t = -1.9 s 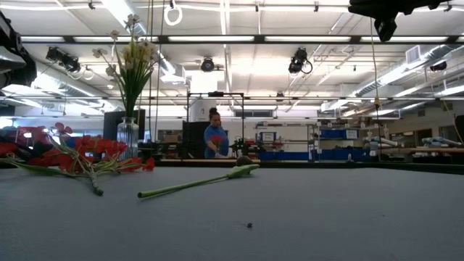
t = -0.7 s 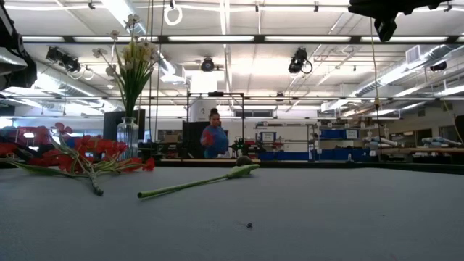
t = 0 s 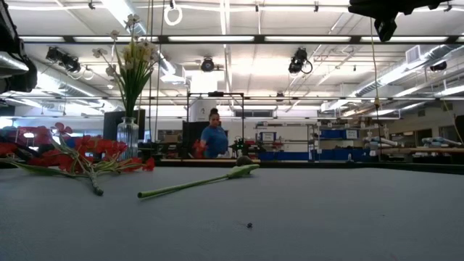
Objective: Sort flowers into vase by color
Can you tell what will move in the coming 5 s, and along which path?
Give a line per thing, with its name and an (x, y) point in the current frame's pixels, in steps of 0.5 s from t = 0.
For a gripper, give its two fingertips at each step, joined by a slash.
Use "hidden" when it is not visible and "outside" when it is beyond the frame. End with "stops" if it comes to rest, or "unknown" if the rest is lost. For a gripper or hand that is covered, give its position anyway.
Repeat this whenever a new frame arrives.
red flower sprig: (76, 156) (76, 156) (76, 156) (76, 156) (76, 156) (77, 157) (78, 158) (103, 160) (124, 152) (152, 110) (144, 42)
robot's left gripper: outside (17, 74)/(7, 53) (63, 88)/(70, 73) (85, 98)/(98, 85) (89, 150)/(113, 137) (69, 164)/(99, 155) (62, 188)/(90, 182) (84, 177)/(85, 176) (90, 160)/(91, 160) (122, 101)/(122, 100) (124, 33)/(124, 32)

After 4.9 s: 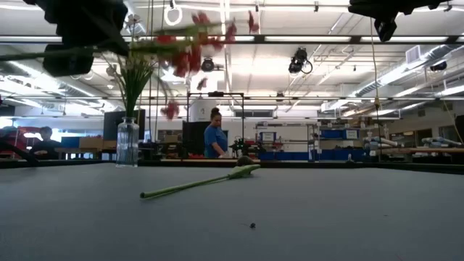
red flower sprig: (163, 52) (67, 2) hidden hidden hidden hidden hidden (14, 4) hidden hidden (20, 2)
robot's left gripper: (126, 53)/(126, 52) outside outside outside outside outside outside outside outside outside outside

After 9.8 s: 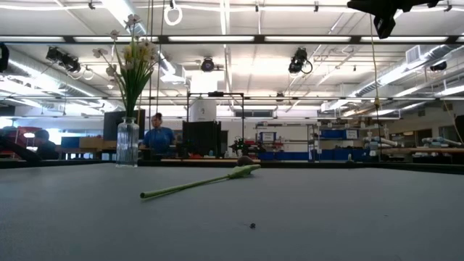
robot's left gripper: outside outside outside outside outside outside outside outside (218, 50)/(242, 20) (210, 120)/(242, 103) (212, 166)/(248, 155)

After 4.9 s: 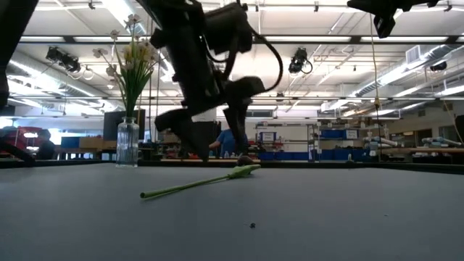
dark tulip with green stem: (213, 179) (213, 179) (188, 178) (173, 177) (187, 151) (190, 13) (70, 3) hidden hidden hidden hidden
robot's left gripper: (208, 158)/(243, 148) (212, 181)/(247, 174) (203, 177)/(215, 176) (194, 176)/(202, 177) (209, 149)/(210, 149) (207, 20)/(208, 20) outside outside outside outside outside

